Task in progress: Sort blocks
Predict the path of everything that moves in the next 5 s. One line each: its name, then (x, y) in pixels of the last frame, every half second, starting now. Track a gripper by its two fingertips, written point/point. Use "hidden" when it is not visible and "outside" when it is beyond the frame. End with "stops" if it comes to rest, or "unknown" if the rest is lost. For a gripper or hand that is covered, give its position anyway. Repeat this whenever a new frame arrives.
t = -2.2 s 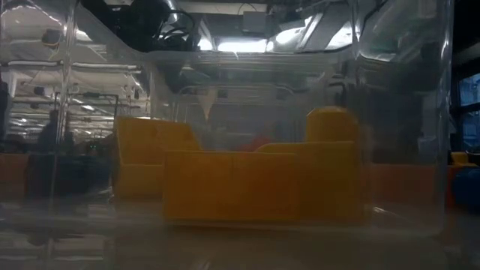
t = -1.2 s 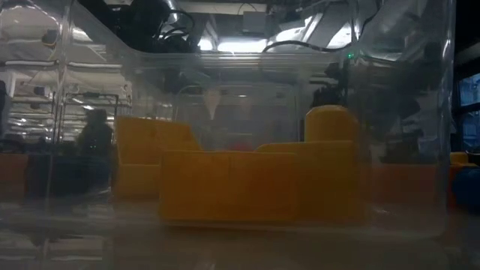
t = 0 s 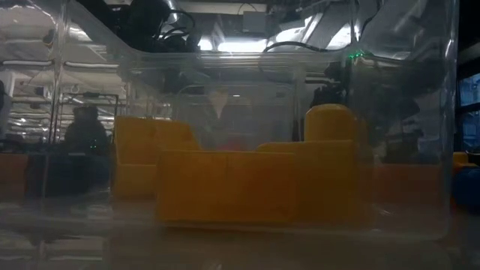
clear plastic bin: (213, 124) (213, 124) (213, 124) (210, 124) (205, 124) (204, 124) (202, 124) (202, 124) (195, 124) (187, 123) (180, 123)
robot's left gripper: (208, 92)/(218, 78) (208, 92)/(218, 78) (208, 92)/(218, 78) (208, 92)/(218, 78) (208, 92)/(218, 78) (207, 92)/(218, 78) (207, 92)/(218, 78) (208, 92)/(218, 78) (208, 92)/(218, 78) (207, 92)/(218, 78) (205, 72)/(213, 59)
robot's right gripper: (325, 160)/(324, 165) (338, 143)/(335, 167) (323, 143)/(321, 166) (314, 142)/(313, 163) (313, 140)/(311, 165) (299, 142)/(301, 166) (307, 141)/(308, 165) (306, 153)/(309, 176) (297, 163)/(300, 175) (288, 150)/(288, 151) (303, 128)/(303, 128)

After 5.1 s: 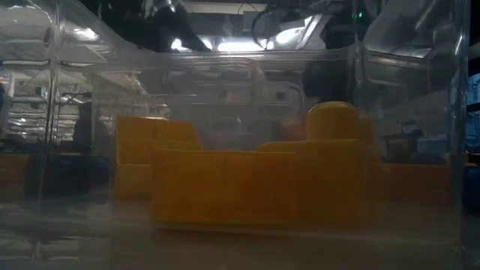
clear plastic bin: (179, 123) (179, 123) (179, 123) (209, 122) (226, 121) (233, 121) (240, 121) (253, 122) stops
red block: (299, 131) (291, 97) (283, 64) (262, 66) (255, 67) (258, 67) (260, 67) (279, 141) (278, 145) stops
robot's left gripper: (201, 65)/(209, 52) (160, 71)/(169, 61) (116, 104)/(129, 95) (121, 120)/(135, 110) (140, 121)/(152, 107) (114, 105)/(126, 91) (111, 111)/(126, 101) (117, 109)/(126, 100) (128, 122)/(112, 124) (133, 157)/(112, 164) (120, 170)/(109, 172)
robot's right gripper: (309, 121)/(309, 121) (309, 55)/(309, 55) (283, 39)/(283, 39) (259, 50)/(259, 51) (250, 45)/(250, 47) (250, 46)/(252, 59) (258, 31)/(257, 48) (268, 50)/(268, 60) outside outside outside

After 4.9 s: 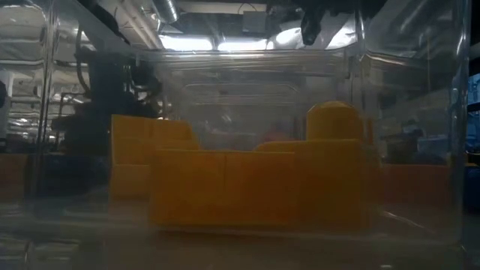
robot's left gripper: (122, 171)/(107, 174) (115, 154)/(108, 154) (159, 71)/(156, 68) (218, 56)/(221, 55) (221, 89)/(228, 87) stops
robot's right gripper: outside outside outside (363, 45)/(361, 51) (373, 40)/(369, 47) (409, 23)/(393, 53) outside outside outside outside outside

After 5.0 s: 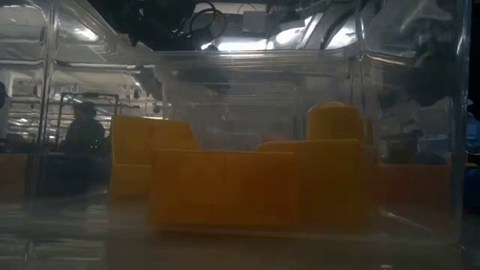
robot's left gripper: (221, 89)/(228, 87) (221, 88)/(228, 87) (221, 88)/(228, 87) (220, 83)/(227, 82) (196, 66)/(203, 62) (157, 86)/(166, 82) (125, 99)/(142, 95) (96, 121)/(119, 119) (106, 141)/(129, 135) (109, 152)/(129, 143) (107, 158)/(127, 150)
robot's right gripper: outside outside outside outside (376, 55)/(384, 72) (329, 46)/(336, 57) (286, 61)/(290, 68) (262, 76)/(267, 83) (261, 74)/(267, 85) (262, 47)/(266, 59) (262, 46)/(266, 59)

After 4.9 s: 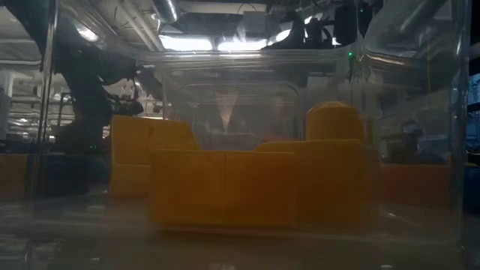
robot's left gripper: (107, 155)/(127, 146) (116, 163)/(135, 153) (125, 168)/(140, 160) (139, 161)/(141, 159) (156, 134)/(156, 134) (185, 71)/(185, 70) (206, 79)/(207, 74) (212, 84)/(216, 70) (212, 83)/(214, 74) (206, 93)/(211, 83) (202, 101)/(207, 92)
robot's right gripper: (262, 46)/(266, 59) (262, 46)/(266, 59) (262, 46)/(266, 59) (262, 46)/(266, 59) (263, 41)/(267, 54) (279, 18)/(280, 31) (283, 11)/(282, 25) (311, 35)/(313, 50) (326, 50)/(329, 63) (351, 82)/(355, 95) (377, 101)/(381, 112)

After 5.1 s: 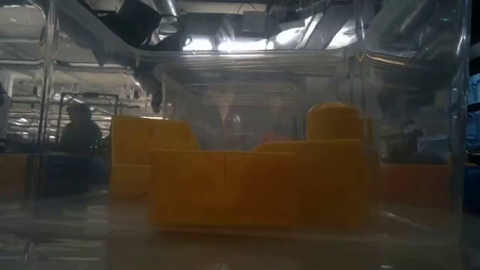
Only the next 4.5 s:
robot's left gripper: (203, 97)/(207, 88) (202, 87)/(207, 78) (202, 88)/(207, 78) (202, 88)/(206, 79) (202, 88)/(206, 79) (202, 88)/(206, 79) (202, 88)/(206, 79) (202, 83)/(206, 73) (185, 50)/(186, 36) (125, 42)/(123, 20)
robot's right gripper: (394, 112)/(400, 120) (425, 133)/(431, 129) (429, 148)/(427, 143) (428, 157)/(425, 151) (434, 165)/(430, 159) (416, 158)/(415, 155) (375, 133)/(376, 132) (292, 62)/(295, 66) (250, 72)/(253, 75) (244, 66)/(247, 72)

